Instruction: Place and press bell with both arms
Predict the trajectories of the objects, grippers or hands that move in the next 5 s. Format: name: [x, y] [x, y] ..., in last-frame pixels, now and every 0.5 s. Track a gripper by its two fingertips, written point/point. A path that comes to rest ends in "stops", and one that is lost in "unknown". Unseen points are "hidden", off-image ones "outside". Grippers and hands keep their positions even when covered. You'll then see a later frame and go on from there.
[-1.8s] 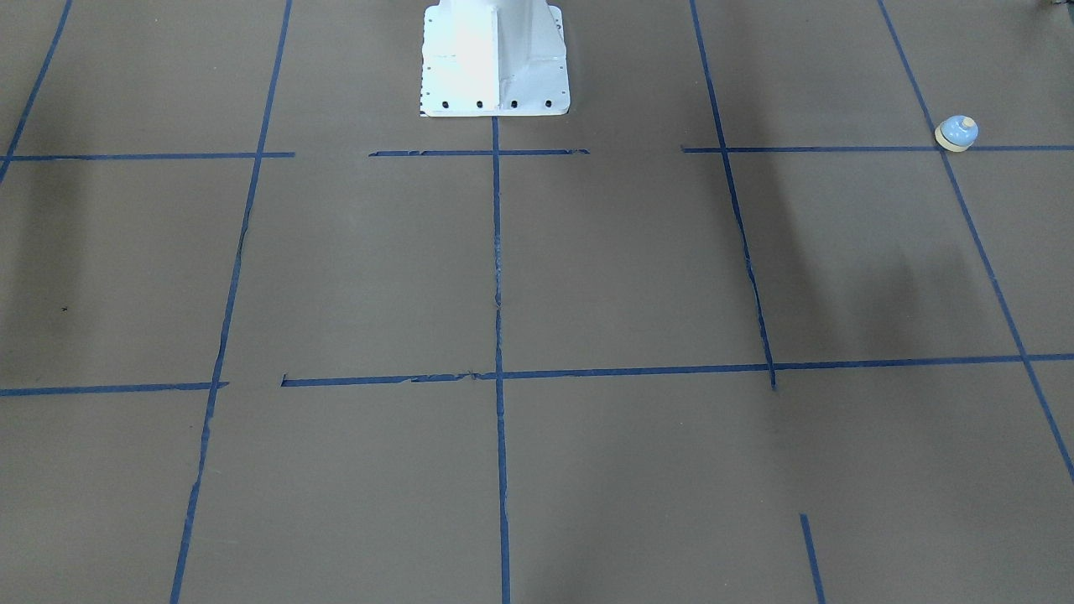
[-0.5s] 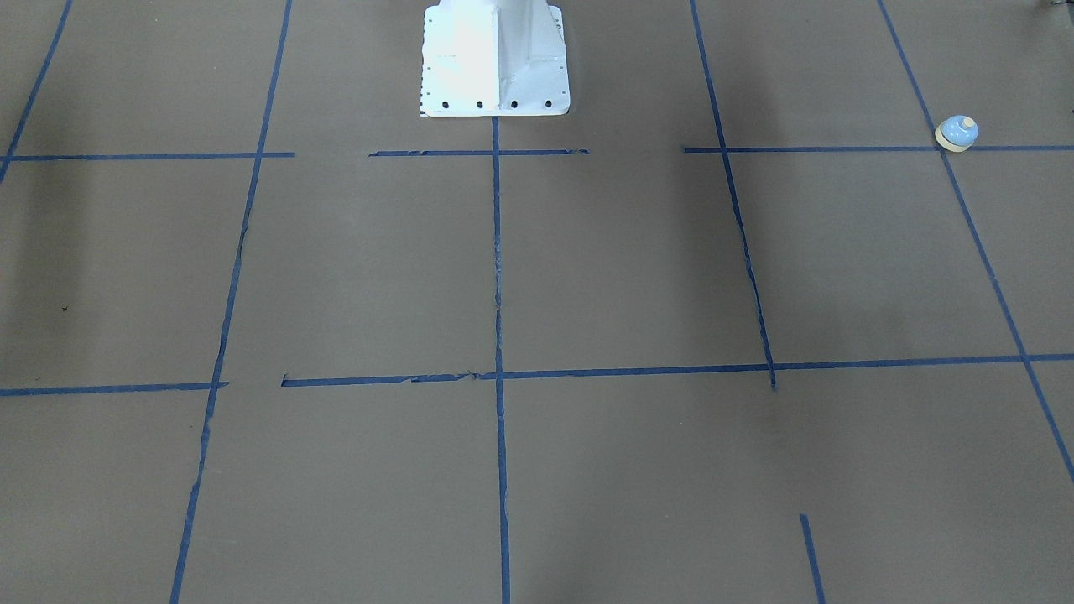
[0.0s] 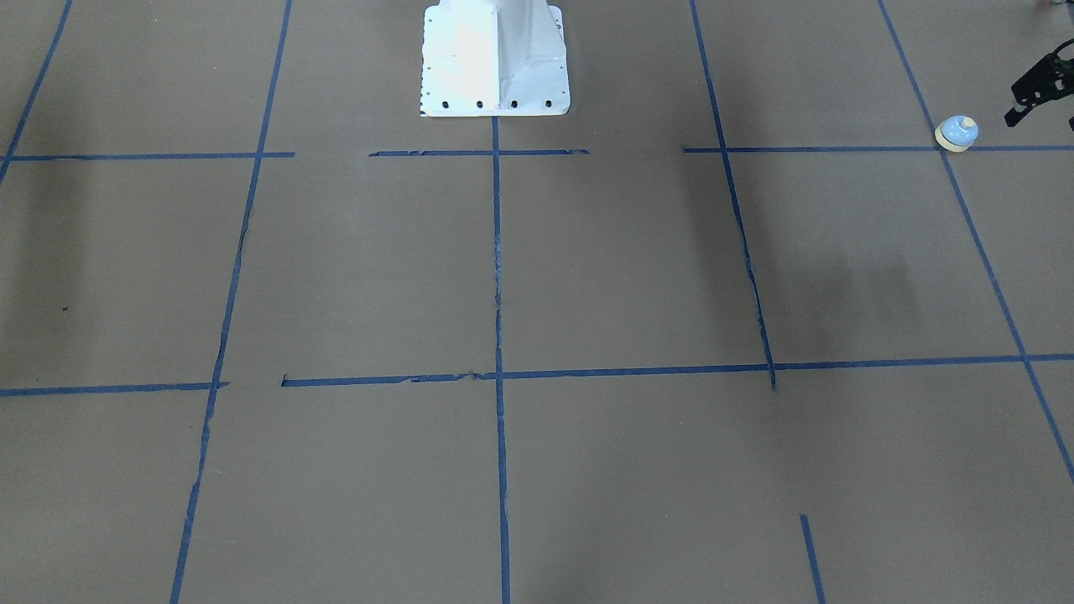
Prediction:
light blue desk bell: [957, 133] [957, 133] [957, 133] [957, 133] [957, 133] [957, 133] [957, 133] [959, 135] [961, 138] [976, 152] [975, 190]
robot's left gripper: [1069, 128]/[1009, 124] [1032, 130]/[978, 125] [1006, 133]/[956, 125] [992, 130]/[944, 120] [982, 136]/[935, 125] [978, 144]/[931, 132] [979, 141]/[932, 130] [974, 139]/[934, 130] [968, 143]/[934, 132] [996, 167]/[957, 157] [992, 234]/[947, 224]

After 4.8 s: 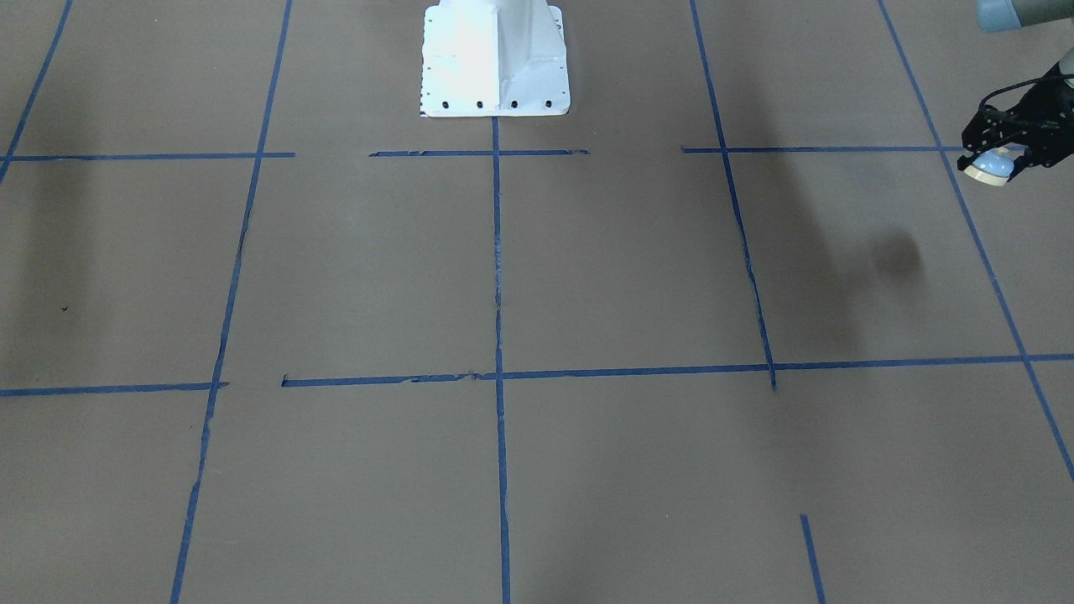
light blue desk bell: [990, 164] [944, 241] [807, 287] [625, 317] [503, 337] stops
robot's left gripper: [1000, 207]/[958, 198] [937, 274]/[889, 266] [723, 307]/[678, 308] [578, 335]/[535, 343] [529, 331]/[487, 339] [526, 327]/[475, 336] [537, 327]/[476, 334] [651, 316]/[586, 317] [874, 306]/[802, 297] outside/[1016, 240] outside
robot's right gripper: outside outside outside outside outside outside outside outside [69, 247]/outside [278, 262]/[210, 275] [452, 267]/[389, 272]

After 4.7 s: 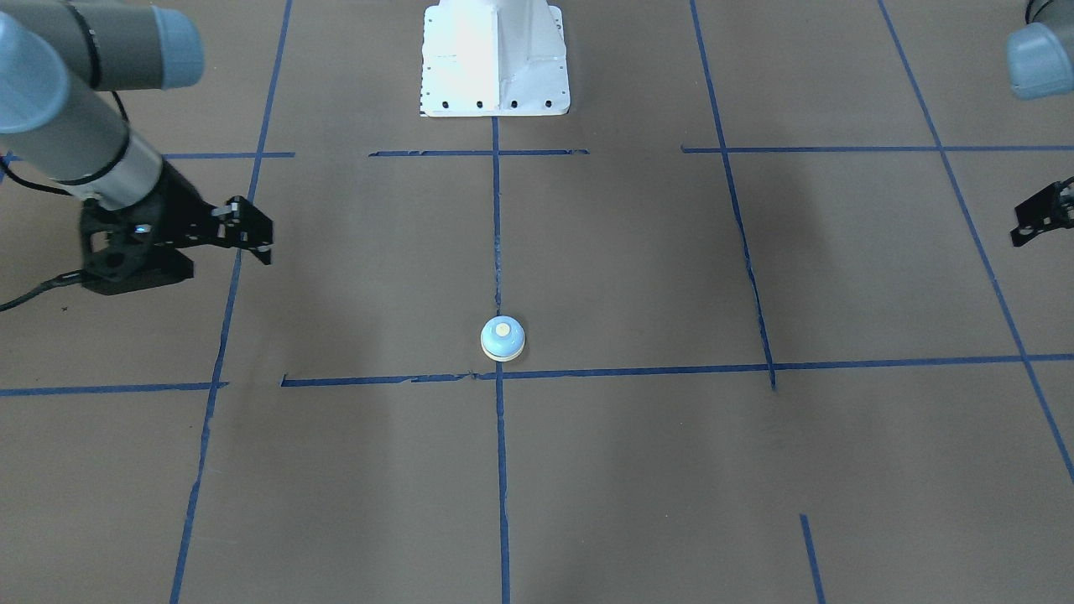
robot's left gripper: outside/[1069, 217] outside outside outside outside outside outside outside outside outside outside
robot's right gripper: [342, 262]/[274, 273] [496, 278]/[438, 280] [541, 325]/[516, 325] [517, 333]/[517, 333] [506, 333]/[506, 333] [512, 330]/[512, 330] [496, 343]/[483, 343] [377, 375]/[310, 375] [143, 344]/[64, 360] outside outside

